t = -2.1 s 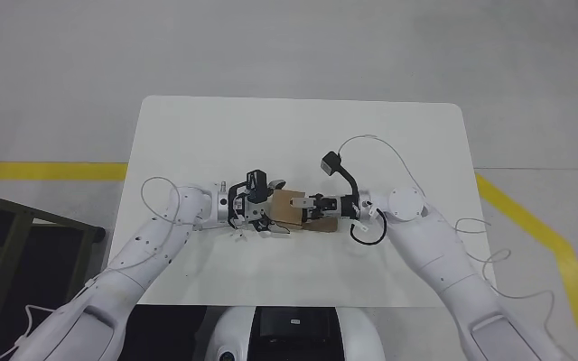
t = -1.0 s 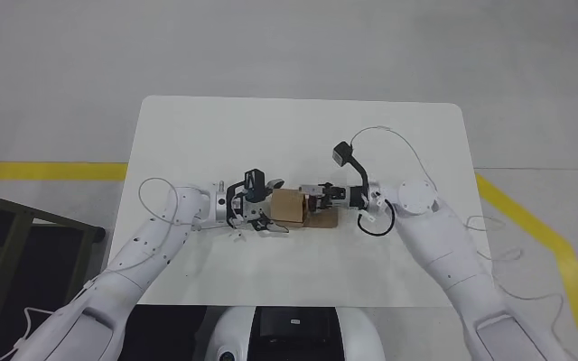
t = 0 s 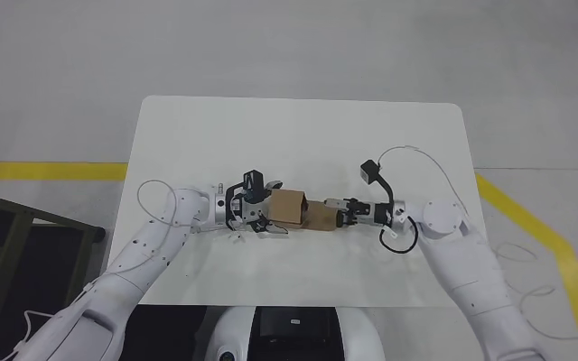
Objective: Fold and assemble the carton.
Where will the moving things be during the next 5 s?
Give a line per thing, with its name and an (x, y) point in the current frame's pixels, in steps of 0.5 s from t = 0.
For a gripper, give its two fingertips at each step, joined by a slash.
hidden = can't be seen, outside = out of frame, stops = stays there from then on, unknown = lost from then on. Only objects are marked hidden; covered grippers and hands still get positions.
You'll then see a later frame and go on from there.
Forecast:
small brown cardboard carton: (298, 211) (298, 211) (296, 211) (294, 211) (293, 212) (293, 210) (290, 210) (285, 209) stops
robot's right gripper: (326, 202)/(332, 216) (329, 201)/(333, 215) (331, 202)/(335, 216) (319, 208)/(321, 224) (318, 204)/(322, 221) (316, 197)/(314, 214) (309, 191)/(306, 207) (307, 194)/(304, 208) (302, 206)/(304, 211) (303, 211)/(306, 215) (303, 214)/(305, 216)

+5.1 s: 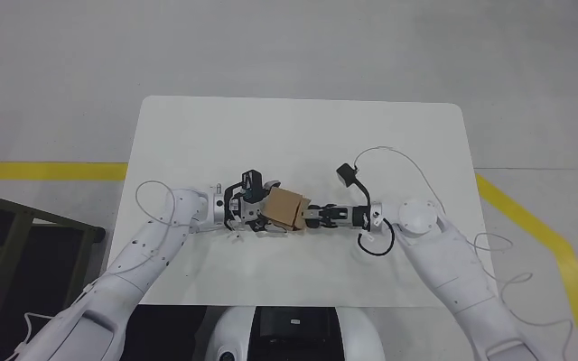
robot's left gripper: (279, 183)/(285, 233) (279, 183)/(285, 233) (279, 183)/(285, 233) (279, 183)/(285, 233) (278, 183)/(284, 233) (278, 183)/(284, 233) (278, 182)/(284, 232) (274, 180)/(281, 230) (242, 165)/(253, 216) (211, 135)/(237, 175) (198, 121)/(229, 158)
robot's right gripper: (302, 214)/(304, 216) (302, 215)/(303, 215) (300, 214)/(301, 215) (295, 213)/(296, 213) (299, 209)/(302, 211) (301, 218)/(302, 219) (293, 219)/(293, 219) (298, 210)/(299, 210) (315, 190)/(327, 195) (343, 165)/(358, 152) (364, 137)/(386, 118)

